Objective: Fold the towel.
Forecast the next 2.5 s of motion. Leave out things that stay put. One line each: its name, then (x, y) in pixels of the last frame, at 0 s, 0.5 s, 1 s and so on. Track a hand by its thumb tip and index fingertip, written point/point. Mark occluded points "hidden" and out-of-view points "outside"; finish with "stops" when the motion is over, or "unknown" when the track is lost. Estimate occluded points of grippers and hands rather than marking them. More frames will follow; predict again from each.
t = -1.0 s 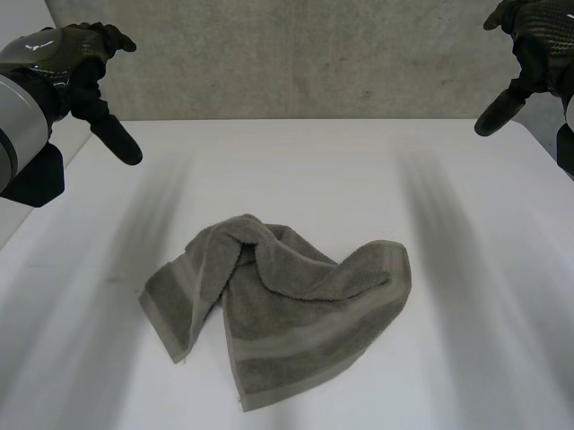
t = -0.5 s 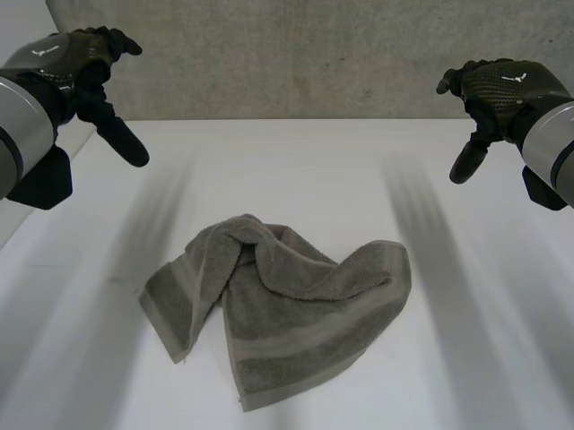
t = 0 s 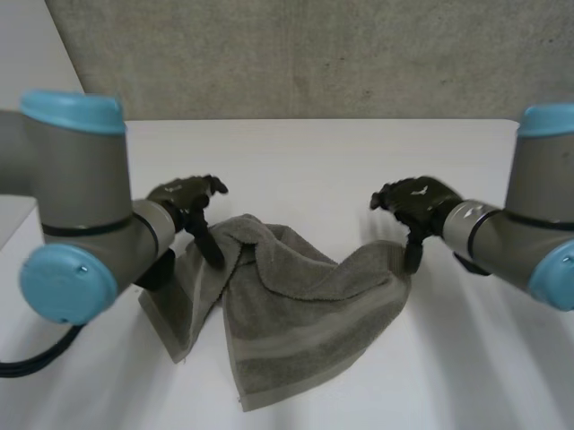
grey towel: (276, 304) (282, 299) (285, 121) (282, 215) (279, 230) (281, 231)
left hand: (219, 263)/(225, 191) (211, 220)/(218, 198) outside (188, 272)/(205, 253) (180, 296)/(195, 271) (166, 298)/(180, 273)
right hand: (410, 270)/(373, 206) (381, 254)/(362, 235) outside (399, 252)/(376, 231) (408, 297)/(387, 271) (420, 291)/(402, 267)

